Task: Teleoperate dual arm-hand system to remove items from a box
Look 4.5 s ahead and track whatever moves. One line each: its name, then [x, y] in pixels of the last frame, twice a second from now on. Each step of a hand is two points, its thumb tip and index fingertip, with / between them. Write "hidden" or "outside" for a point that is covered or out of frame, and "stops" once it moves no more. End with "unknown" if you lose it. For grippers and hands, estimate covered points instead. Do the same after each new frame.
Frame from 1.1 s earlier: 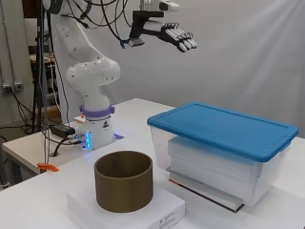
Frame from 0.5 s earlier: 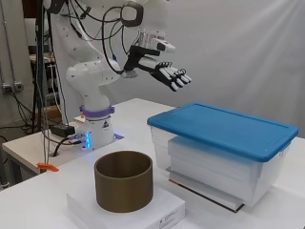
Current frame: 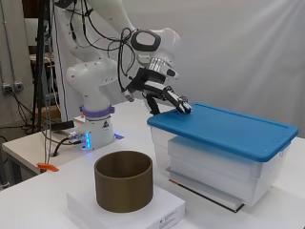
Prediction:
blue plastic lid: [223, 130] [254, 134] [285, 138] hidden hidden hidden hidden hidden hidden hidden
clear plastic storage bin: [221, 157] [230, 158] [239, 159] stops
red snack packet: hidden hidden [225, 142] [223, 140] [222, 137] [184, 122] [138, 103] [137, 125] hidden [146, 194]
brown cylindrical container: [124, 181] [124, 181] [124, 181] [124, 181] [124, 181] [124, 181] [124, 181] [127, 182] [143, 187] [147, 194]
five-fingered robot hand: [158, 116]/[190, 110] [189, 96]/[212, 89] [221, 75]/[234, 69] [217, 102]/[232, 100] [213, 129]/[231, 132] [174, 121]/[188, 122] [126, 104]/[134, 102] [126, 131]/[131, 136] [151, 146]/[152, 177] [190, 98]/[204, 102]

